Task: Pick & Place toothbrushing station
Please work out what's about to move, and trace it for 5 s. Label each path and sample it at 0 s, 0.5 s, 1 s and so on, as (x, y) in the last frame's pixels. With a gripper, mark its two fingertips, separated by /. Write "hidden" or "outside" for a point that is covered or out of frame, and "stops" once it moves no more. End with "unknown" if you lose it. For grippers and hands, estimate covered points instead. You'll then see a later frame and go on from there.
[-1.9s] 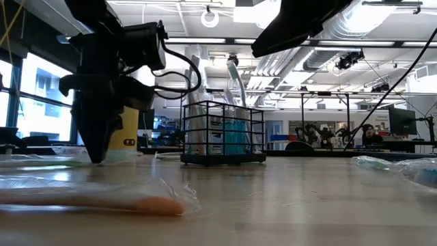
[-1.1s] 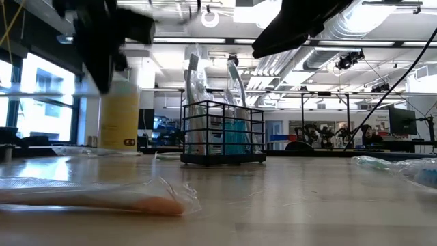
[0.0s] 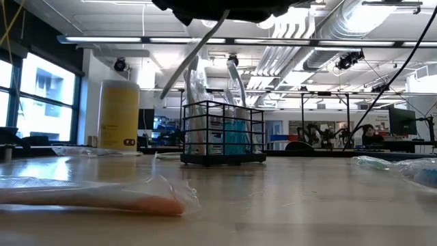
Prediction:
wrapped white and light green toothbrush: (197, 49) (195, 50) (195, 48) (207, 46) (242, 40) (277, 34) (274, 59) (264, 89) (260, 107) stops
robot's left gripper: (222, 19)/(222, 19) (219, 22)/(219, 22) (218, 22)/(218, 22) (218, 19)/(217, 17) (216, 30)/(209, 18) (169, 66)/(159, 59) (153, 69)/(147, 68) (152, 78)/(148, 79) (172, 99)/(169, 96) (168, 113)/(165, 109) (169, 112)/(165, 108)
robot's right gripper: (210, 2)/(210, 12) outside outside (218, 5)/(218, 6) outside outside (281, 21)/(282, 23) (266, 49)/(267, 50) (260, 77)/(261, 78) (255, 78)/(257, 80) (251, 75)/(255, 79)

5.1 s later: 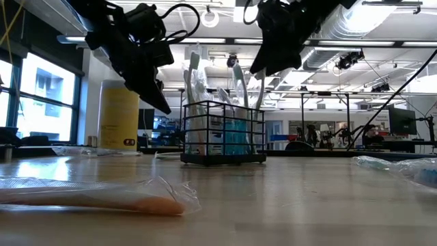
wrapped green and white toothbrush: (183, 156) (183, 156) (183, 156) (183, 156) (183, 156) (177, 147) (162, 124) (150, 92) (151, 28) (159, 2) (165, 2)
robot's left gripper: (169, 112)/(165, 108) (169, 113)/(165, 109) (168, 142)/(162, 142) (174, 142)/(171, 145) (173, 158)/(170, 162) (161, 167)/(161, 168) (140, 156)/(140, 156) (136, 94)/(137, 94) (145, 5)/(144, 5) (161, 6)/(161, 5) (165, 3)/(165, 3)
robot's right gripper: (250, 73)/(255, 79) (244, 34)/(250, 46) (247, 13)/(251, 29) (247, 10)/(250, 27) (243, 17)/(247, 34) (243, 22)/(246, 39) (245, 37)/(247, 52) (248, 28)/(248, 45) outside/(227, 11) outside outside

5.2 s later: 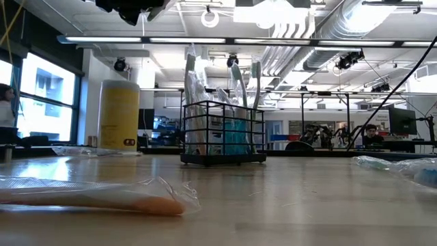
wrapped green and white toothbrush: (165, 2) (169, 2) (183, 10) (212, 45) (222, 72) (217, 89) (218, 96) (219, 101) (214, 101) stops
robot's left gripper: (165, 4)/(165, 3) (164, 6)/(164, 5) (166, 25)/(164, 19) (163, 34)/(160, 30) (159, 43)/(157, 41) (158, 44)/(156, 42) (159, 43)/(156, 42) (160, 42)/(156, 42) (159, 42)/(154, 42) (142, 64)/(140, 69) (110, 109)/(112, 109)
robot's right gripper: outside outside outside (225, 4)/(226, 4) (233, 37)/(233, 37) (217, 61)/(217, 61) (221, 70)/(221, 71) (222, 73)/(223, 73) (217, 65)/(221, 70) (211, 44)/(215, 51) (213, 15)/(214, 24)

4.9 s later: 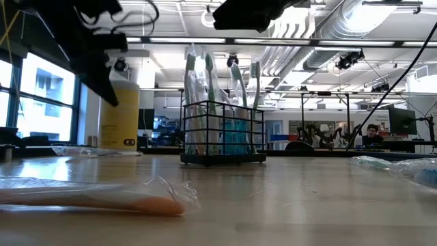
wrapped purple toothbrush: (96, 152) (96, 152) (96, 152) (99, 152) (101, 142) (110, 106) (130, 38) (156, 39) (172, 38) (185, 31) (187, 38)
robot's left gripper: (116, 103)/(117, 104) (97, 125)/(103, 124) (83, 148)/(88, 151) (75, 162)/(78, 164) (79, 159)/(79, 159) (85, 108)/(85, 108) (121, 51)/(121, 51) (142, 25)/(142, 25) (157, 36)/(157, 36) (167, 11)/(167, 11) (177, 9)/(177, 9)
robot's right gripper: (213, 17)/(214, 26) (215, 17)/(215, 26) (216, 21)/(216, 30) (216, 30)/(215, 38) (218, 32)/(217, 41) (220, 31)/(218, 41) (219, 30)/(218, 42) (219, 29)/(219, 41) (231, 35)/(229, 48) (233, 38)/(231, 51) (234, 40)/(232, 52)

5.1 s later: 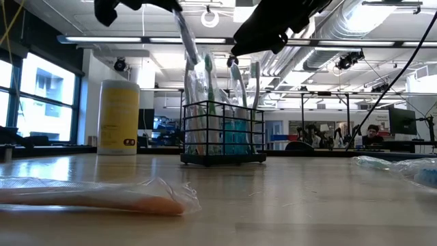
wrapped purple toothbrush: (188, 39) (198, 53) (203, 69) (203, 80) (203, 89) (206, 90) (209, 91) (209, 91) (206, 92) (198, 86) (194, 83)
robot's left gripper: (181, 11)/(181, 11) (196, 26)/(196, 26) (197, 37)/(197, 37) (202, 49)/(202, 49) (200, 58)/(200, 58) (201, 59)/(200, 60) (207, 57)/(206, 58) (208, 57)/(207, 58) (209, 55)/(207, 55) (203, 45)/(201, 46) (201, 42)/(200, 42)
robot's right gripper: (234, 40)/(232, 52) (237, 43)/(235, 56) (241, 48)/(239, 60) (242, 48)/(240, 60) (244, 48)/(241, 60) (244, 49)/(241, 61) (244, 49)/(241, 61) (246, 51)/(243, 63) stops

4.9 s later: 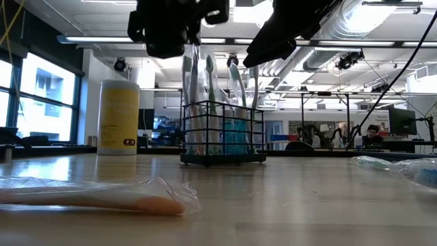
wrapped purple toothbrush: (194, 85) (196, 77) (194, 84) (192, 91) (193, 96) (196, 99) (198, 100) stops
robot's left gripper: (199, 42)/(198, 42) (200, 31)/(198, 31) (201, 42)/(199, 42) (196, 52)/(194, 53) (192, 63)/(190, 63) (201, 73)/(199, 73) (203, 74)/(201, 74) (203, 74)/(201, 75) (206, 79)/(205, 80) stops

